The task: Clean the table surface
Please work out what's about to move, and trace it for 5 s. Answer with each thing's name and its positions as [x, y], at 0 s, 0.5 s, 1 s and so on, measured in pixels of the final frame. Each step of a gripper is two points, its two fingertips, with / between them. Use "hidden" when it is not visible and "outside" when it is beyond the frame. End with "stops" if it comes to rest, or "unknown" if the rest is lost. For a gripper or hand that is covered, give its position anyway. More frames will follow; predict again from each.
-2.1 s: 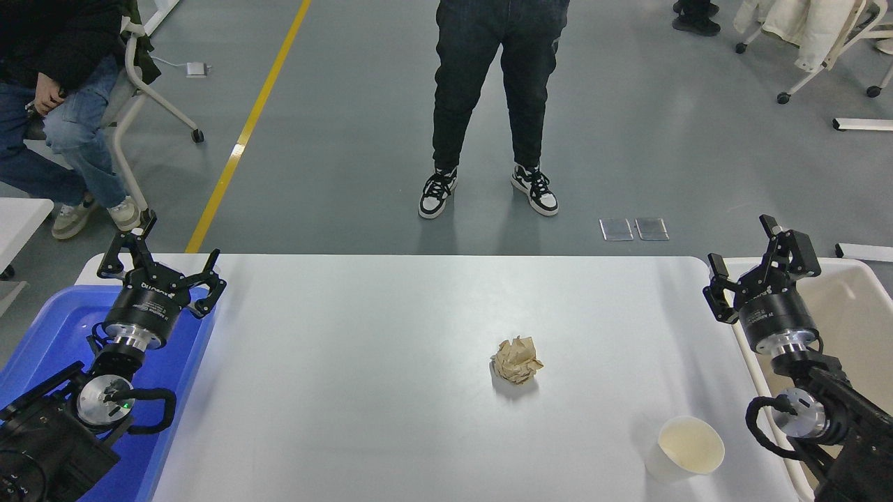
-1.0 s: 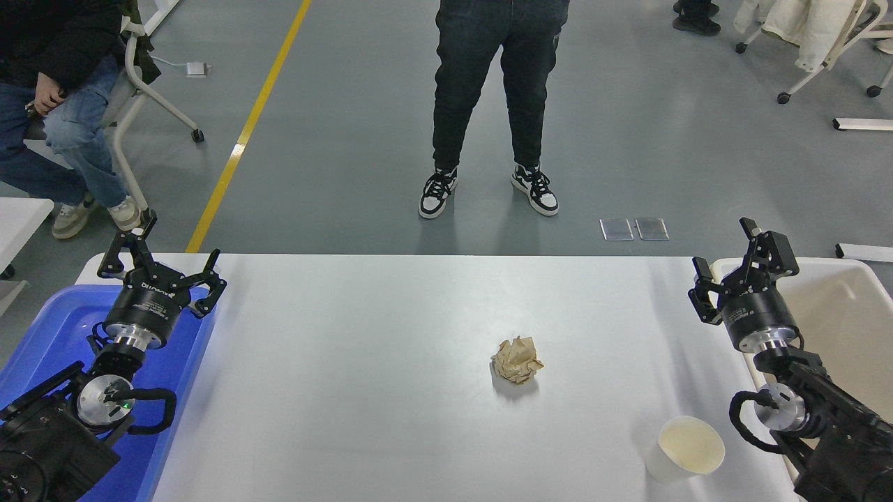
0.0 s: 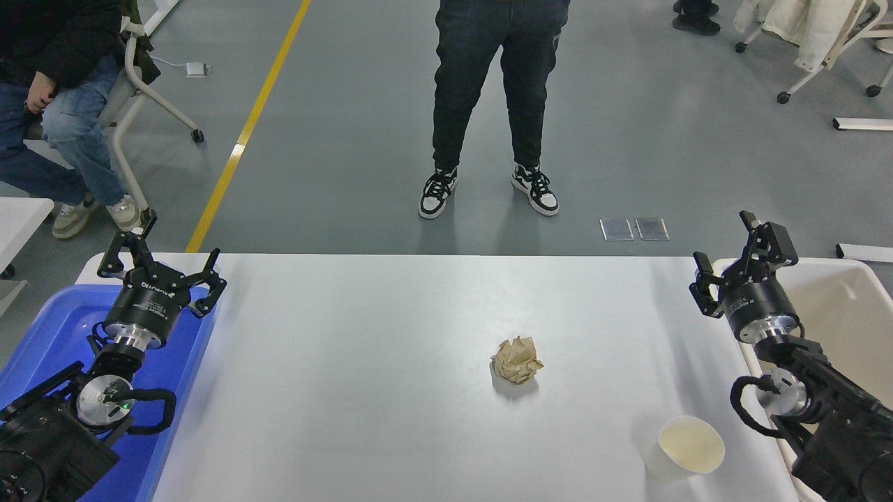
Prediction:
white paper cup: [684, 450] [684, 450] [684, 450] [684, 450] [684, 450] [684, 450] [684, 450] [684, 449] [689, 441] [705, 410] [738, 339]
robot's right gripper: [744, 210]/[701, 247] [705, 185]/[669, 231] [657, 184]/[648, 233] [629, 244]/[655, 272] [642, 346]/[683, 343] [695, 416]/[738, 397] [699, 450]/[739, 429] [689, 442]/[707, 431] [697, 439]/[697, 439] [711, 409]/[711, 409] [746, 334]/[746, 334]

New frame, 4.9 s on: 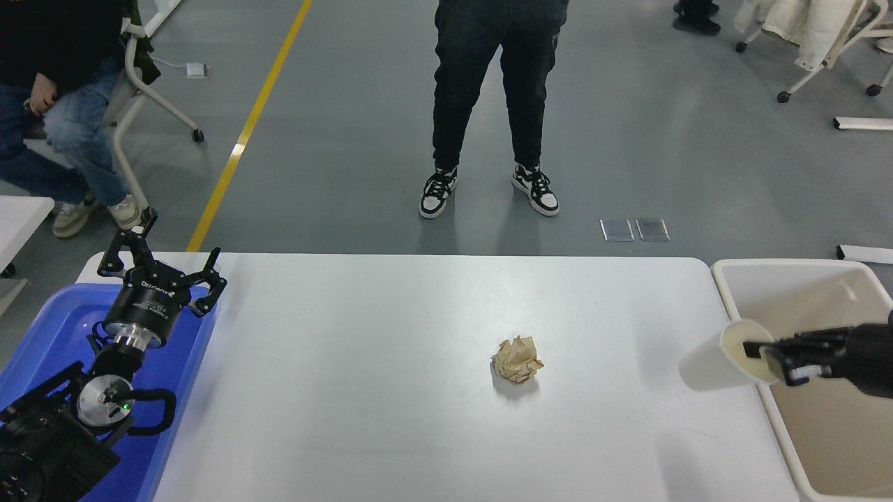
white paper cup: [730, 357] [773, 280] [828, 262] [892, 278] [888, 305] [881, 332] [865, 357] [829, 387] hidden hidden hidden
robot's right gripper: [738, 351]/[738, 351] [786, 266]/[786, 266] [859, 252]/[859, 252] outside outside outside outside [872, 348]/outside [879, 343]/outside [881, 298]/outside [858, 217]/[840, 267]

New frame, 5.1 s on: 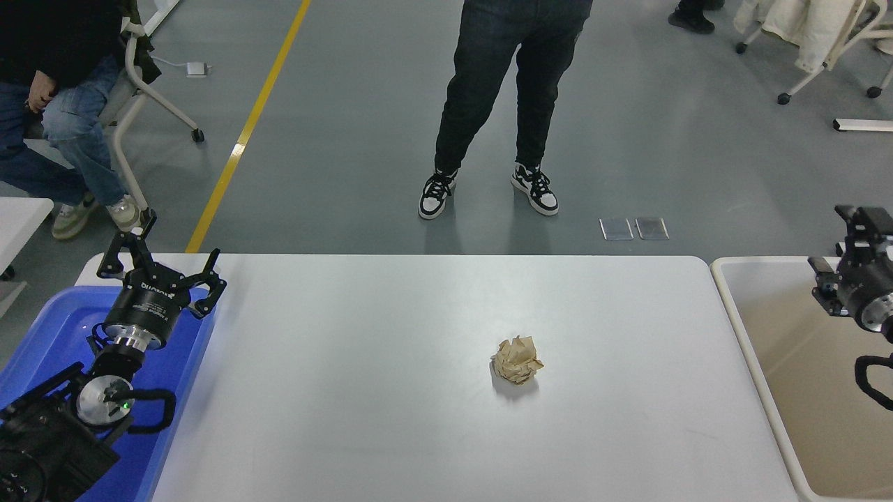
robot's right gripper: [842, 202]/[815, 250] [785, 182]/[739, 222] [718, 184]/[679, 225] [608, 184]/[601, 232] [521, 267]/[551, 288] [477, 323]/[515, 306] [468, 352]/[502, 317] [473, 367]/[504, 328] [488, 374]/[518, 335] [494, 383]/[523, 343] [509, 366]/[518, 355]

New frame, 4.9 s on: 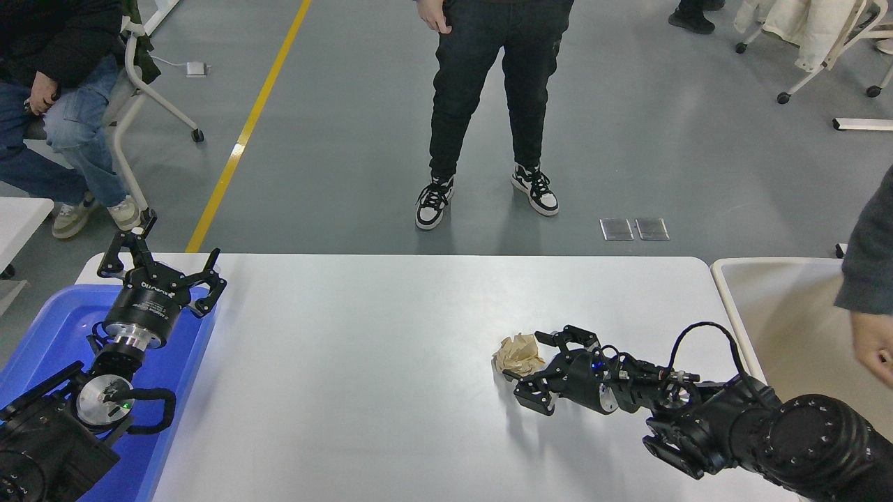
crumpled brown paper ball: [519, 357] [522, 347] [508, 325] [523, 261] [571, 229] [616, 218] [728, 241] [815, 289] [817, 336] [817, 360] [828, 367]
robot's right gripper: [503, 372]/[520, 349] [516, 358]/[516, 358] [500, 331]/[500, 331] [513, 267]/[513, 267] [567, 226]/[567, 226] [609, 214]/[609, 214] [732, 241]/[732, 241] [820, 291]/[820, 291] [817, 332]/[817, 332] [817, 359]/[817, 359] [841, 357]/[844, 362]

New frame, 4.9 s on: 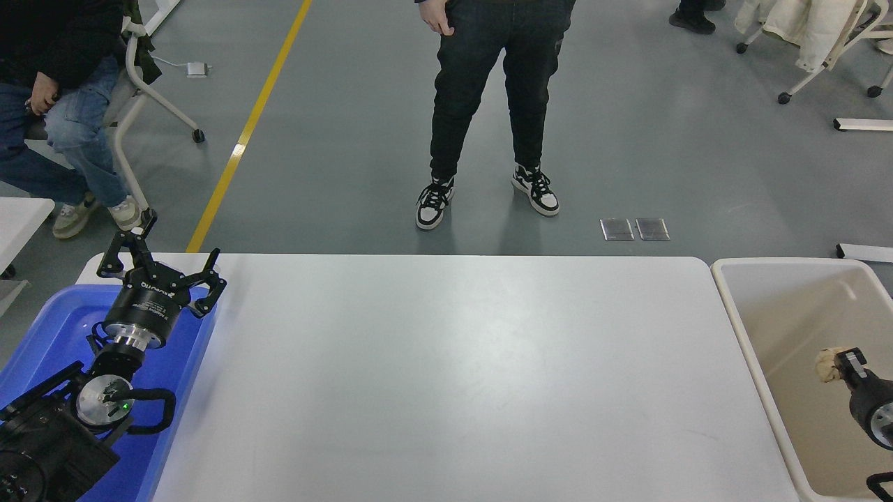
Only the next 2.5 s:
crumpled brown paper ball: [833, 364] [790, 393] hidden hidden hidden hidden
robot's right gripper: [841, 360]/[841, 360] [851, 335]/[872, 384] [864, 319]/[869, 370] [850, 266]/[812, 309] [777, 214]/[727, 252] unknown

